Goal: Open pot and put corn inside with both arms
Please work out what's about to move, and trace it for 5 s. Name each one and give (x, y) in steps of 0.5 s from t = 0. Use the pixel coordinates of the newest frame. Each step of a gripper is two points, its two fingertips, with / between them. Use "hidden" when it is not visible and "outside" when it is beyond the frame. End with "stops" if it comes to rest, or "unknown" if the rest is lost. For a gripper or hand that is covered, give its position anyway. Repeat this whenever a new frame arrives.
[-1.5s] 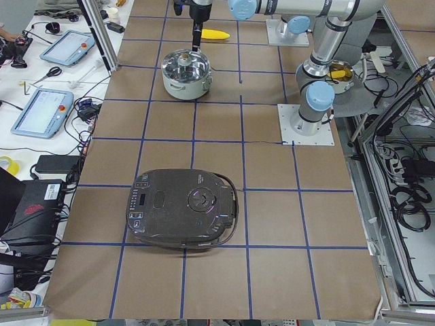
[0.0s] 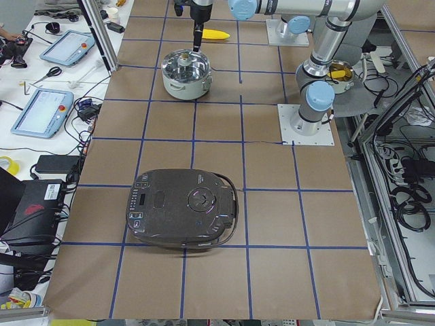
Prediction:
glass pot lid: (186, 65) (186, 65) (186, 65) (186, 65) (186, 65) (186, 65) (185, 64) (185, 64) (185, 63) (184, 70) (183, 96)
yellow corn cob: (214, 35) (214, 35) (214, 35) (214, 35) (214, 35) (214, 35) (214, 35) (214, 35) (214, 35) (212, 32) (202, 23)
left gripper: (196, 52)/(196, 48) (192, 53)/(193, 49) (189, 54)/(189, 50) (185, 56)/(185, 51) (182, 61)/(182, 56) (182, 64)/(183, 59) (185, 65)/(185, 60) (185, 63)/(185, 59) (184, 62)/(184, 58) (184, 68)/(184, 65) (181, 96)/(181, 92)
right gripper: outside outside outside outside outside (209, 37)/(209, 33) (211, 37)/(211, 33) (211, 37)/(211, 33) (211, 37)/(211, 33) (208, 35)/(208, 31) (198, 26)/(198, 22)

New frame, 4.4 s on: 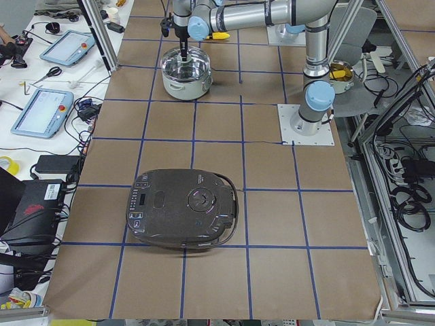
glass pot lid: (185, 62) (183, 89) (181, 116) (182, 128) (183, 134) (184, 139) stops
yellow corn cob: (214, 35) (204, 26) (195, 17) (190, 26) (186, 42) (184, 58) (185, 69) hidden hidden hidden (186, 73)
left gripper: (184, 61)/(184, 58) (182, 88)/(182, 85) (179, 115)/(179, 111) (180, 127)/(180, 123) (181, 133)/(181, 128) (182, 138)/(182, 133) (182, 139)/(182, 134) (181, 137)/(181, 132) (180, 135)/(180, 129) (183, 108)/(184, 103) (191, 62)/(191, 57)
right gripper: (211, 37)/(211, 33) (201, 29)/(201, 25) (191, 20)/(191, 16) (186, 30)/(186, 25) (182, 46)/(182, 41) (180, 59)/(180, 55) (183, 62)/(183, 57) (185, 44)/(185, 39) (188, 25)/(188, 20) outside outside

